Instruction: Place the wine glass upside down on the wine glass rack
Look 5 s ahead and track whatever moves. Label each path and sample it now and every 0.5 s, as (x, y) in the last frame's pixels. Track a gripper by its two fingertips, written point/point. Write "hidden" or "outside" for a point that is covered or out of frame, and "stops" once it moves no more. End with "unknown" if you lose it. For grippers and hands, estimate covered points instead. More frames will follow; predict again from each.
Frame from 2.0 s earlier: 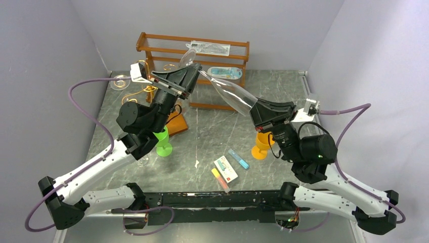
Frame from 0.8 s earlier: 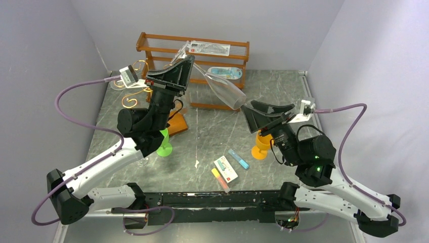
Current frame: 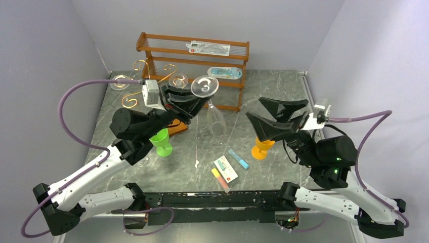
clear wine glass: (210, 107) (212, 126) (212, 134) (211, 134) (219, 127) (201, 121) (181, 115) (172, 111) (169, 110) (166, 109) (161, 114)
robot's left gripper: (214, 93)/(214, 95) (218, 124)/(218, 126) (218, 126)/(218, 128) (216, 126)/(216, 128) (202, 110)/(208, 133) (136, 89)/(157, 95) (118, 96)/(141, 98) (116, 98)/(140, 99) stops
robot's right gripper: (246, 111)/(259, 97) (212, 132)/(219, 114) (206, 135)/(208, 127) (205, 133)/(206, 130) (212, 125)/(214, 123) (196, 120)/(197, 118) (175, 110)/(177, 109) (169, 108)/(171, 107) (166, 108)/(168, 106) (164, 108)/(165, 106) (160, 112)/(161, 110)

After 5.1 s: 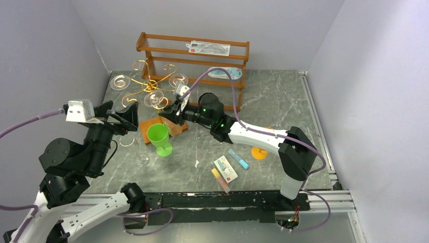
clear wine glass: (161, 114) (164, 114) (167, 114) (170, 114) (168, 114) stops
green wine glass: (160, 139) (160, 139) (160, 139) (160, 139) (157, 139) (155, 140) (155, 140) (155, 140) (155, 145) (169, 149) (192, 124)
robot's left gripper: (114, 100)/(138, 101) (115, 100)/(138, 101) (115, 100)/(138, 101) (116, 101)/(139, 101) (116, 101)/(139, 102) (117, 101)/(141, 103) (90, 96)/(118, 97) (83, 97)/(112, 97) (87, 98)/(115, 98) (94, 97)/(121, 99) (132, 95)/(156, 105)
robot's right gripper: (160, 112)/(161, 110) (163, 117)/(164, 114) (166, 112)/(167, 110) (167, 112)/(169, 109) (173, 119)/(179, 111) (176, 139)/(182, 130) (150, 152)/(156, 138) (148, 150)/(151, 137) (154, 153)/(154, 153) (163, 162)/(163, 162) (194, 130)/(194, 130)

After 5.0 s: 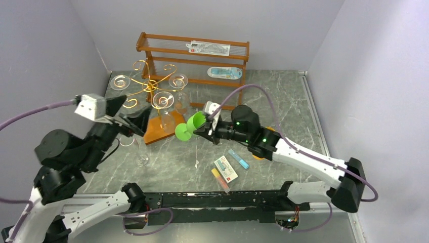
green wine glass: (190, 126) (209, 112) (228, 88) (229, 71) (221, 69) (216, 72) (208, 73) (203, 73) (198, 76) (189, 90) (179, 109)
robot's left gripper: (129, 95)/(153, 104) (150, 97)/(171, 108) (156, 94)/(174, 101) (166, 80)/(174, 78) (188, 70)/(189, 65) (193, 65)/(186, 61) (190, 62)/(181, 59) (182, 59)/(179, 58) (183, 59)/(183, 59) (173, 72)/(173, 73) (181, 100)/(181, 101)
robot's right gripper: (193, 131)/(193, 131) (206, 118)/(206, 118) (235, 98)/(235, 98) (229, 84)/(229, 84) (231, 88)/(231, 88) (226, 90)/(226, 90) (217, 90)/(217, 90) (211, 92)/(211, 92) (210, 98)/(211, 96) (214, 125)/(222, 109) (209, 129)/(215, 114)

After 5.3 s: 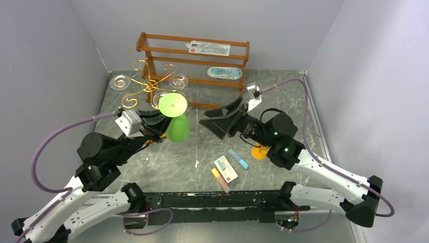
green wine glass: (175, 117) (183, 123) (184, 124) (193, 114) (200, 89) (198, 77) (188, 71) (179, 69) (172, 71) (167, 74) (165, 76)
robot's left gripper: (178, 108)/(179, 108) (187, 116)/(187, 116) (189, 117)/(189, 117) (181, 110)/(192, 126) (152, 95)/(169, 109) (139, 93)/(158, 103) (130, 94)/(149, 100) (141, 94)/(159, 103) (141, 95)/(160, 105) (140, 96)/(159, 105) (139, 96)/(159, 98)
robot's right gripper: (200, 119)/(205, 111) (193, 99)/(197, 99) (188, 108)/(189, 108) (196, 103)/(196, 103) (202, 77)/(202, 77) (196, 64)/(196, 64) (187, 58)/(187, 58) (179, 55)/(179, 55) (172, 55)/(172, 55) (167, 59)/(167, 59) (164, 63)/(164, 63)

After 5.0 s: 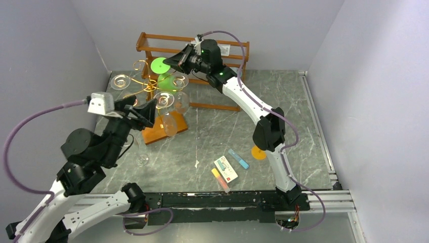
green wine glass: (165, 76) (165, 77) (168, 77) (171, 77) (176, 75) (175, 74) stops
robot's left gripper: (138, 95)/(158, 98) (135, 98)/(155, 96) (133, 99)/(153, 96) (132, 100)/(153, 97) (131, 100)/(151, 97) (130, 100)/(151, 97) (131, 100)/(151, 98) (131, 100)/(151, 98) (129, 101)/(151, 98) (125, 99)/(149, 99) (131, 97)/(154, 103)
robot's right gripper: (164, 63)/(164, 63) (164, 64)/(164, 64) (167, 65)/(167, 65) (171, 65)/(171, 65) (177, 61)/(177, 61) (174, 58)/(174, 58) (171, 58)/(172, 59) (168, 55)/(173, 58) (175, 50)/(184, 52) (209, 58)/(221, 58) (256, 105)/(270, 107)

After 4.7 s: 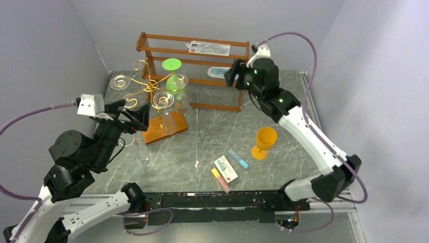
orange wine glass: (264, 142) (264, 142) (264, 142) (258, 121) (251, 100) (244, 81) (235, 73) (231, 73) (223, 75) (214, 82) (215, 96)
robot's left gripper: (127, 99)/(151, 102) (132, 95)/(156, 102) (137, 94)/(160, 100) (144, 94)/(166, 100) (161, 92)/(181, 97) (187, 90)/(200, 90) (199, 82)/(201, 77) (215, 68)/(215, 65) (213, 62)/(213, 62) (203, 69)/(204, 69) (222, 92)/(223, 92)
robot's right gripper: (226, 74)/(240, 75) (258, 116)/(272, 118) (255, 132)/(260, 133) (256, 130)/(256, 130) (258, 102)/(258, 102) (250, 87)/(250, 87) (247, 82)/(247, 82) (244, 83)/(244, 83) (239, 84)/(239, 83) (240, 94)/(247, 81) (224, 90)/(230, 82)

